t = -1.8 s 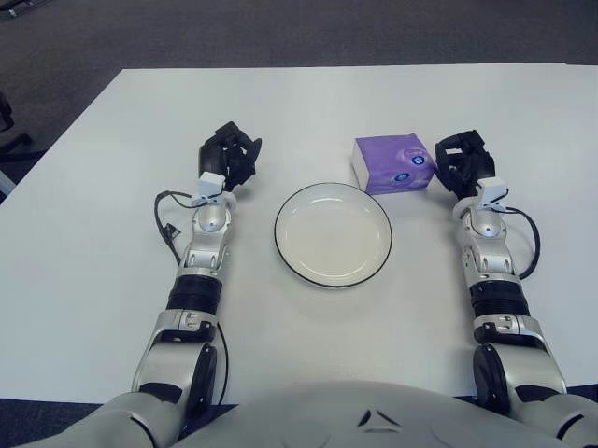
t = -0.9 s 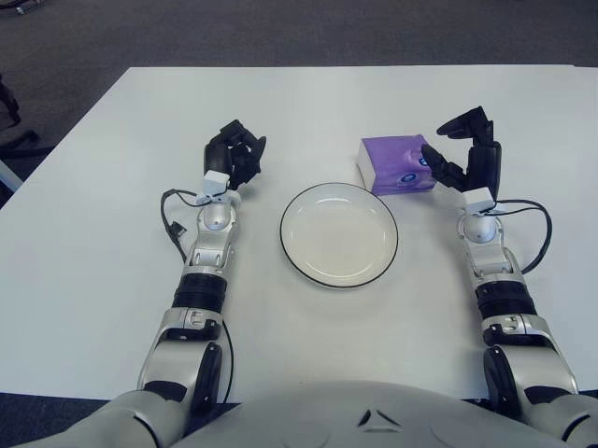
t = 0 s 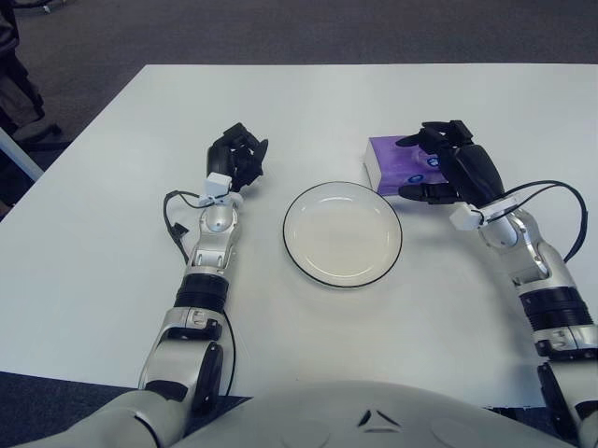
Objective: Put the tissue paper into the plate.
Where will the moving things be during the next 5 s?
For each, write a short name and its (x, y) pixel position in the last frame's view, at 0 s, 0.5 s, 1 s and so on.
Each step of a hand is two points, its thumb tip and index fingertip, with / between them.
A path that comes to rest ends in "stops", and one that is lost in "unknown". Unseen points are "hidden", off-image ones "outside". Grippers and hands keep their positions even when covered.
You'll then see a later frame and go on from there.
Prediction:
purple tissue pack: (406, 165) (406, 166) (405, 166) (405, 166) (406, 160) (408, 155) (409, 153) (410, 152) (412, 153) (419, 151) (427, 149)
right robot hand: (399, 191)/(396, 143) (394, 192)/(386, 130) (392, 188)/(381, 127) (392, 182)/(379, 124) (393, 171)/(382, 118) (395, 165)/(386, 118) (398, 165)/(388, 119) (399, 167)/(389, 120) (397, 172)/(391, 123) (404, 170)/(402, 124) (412, 166)/(414, 125)

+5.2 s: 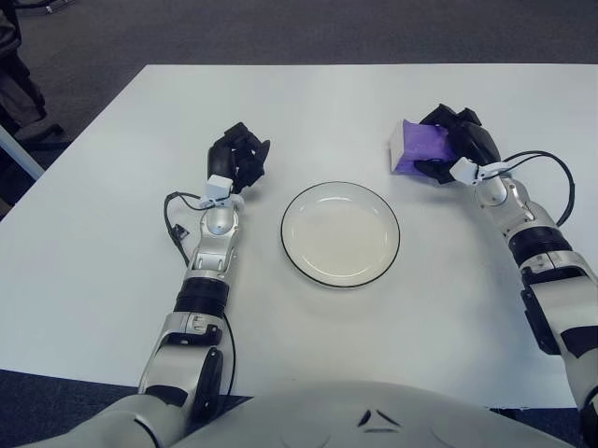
purple tissue pack: (431, 148) (418, 137) (405, 126) (384, 141) (360, 169) (353, 192) (349, 207) (347, 209) (345, 211) stops
right robot hand: (415, 164)/(420, 125) (406, 158)/(410, 113) (396, 152)/(400, 101) (384, 168)/(377, 114) (367, 197)/(346, 143) (365, 218)/(336, 169) (362, 232)/(330, 186) (358, 236)/(328, 188) (358, 239)/(322, 185) (360, 241)/(308, 175) (375, 238)/(314, 158)

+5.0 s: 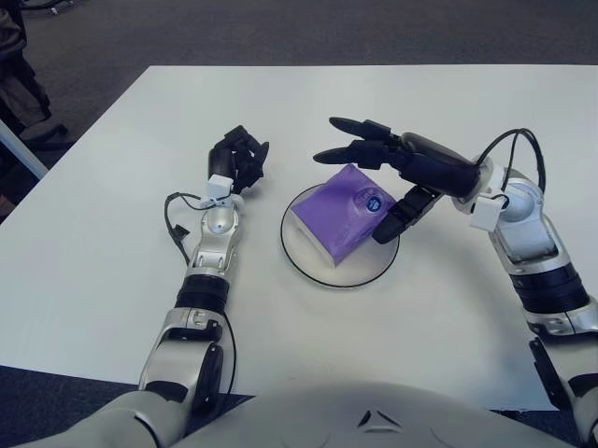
purple tissue pack: (343, 214) (343, 214) (343, 214) (343, 214) (343, 214) (343, 214) (342, 214) (337, 213) (330, 213) stops
right robot hand: (375, 238)/(314, 158) (385, 228)/(328, 144) (404, 200)/(368, 110) (413, 178)/(403, 89) (427, 162)/(434, 86) (454, 144)/(449, 100) (457, 143)/(445, 118) (452, 146)/(447, 133) (453, 144)/(452, 135) (458, 143)/(450, 139) (448, 148)/(441, 146)

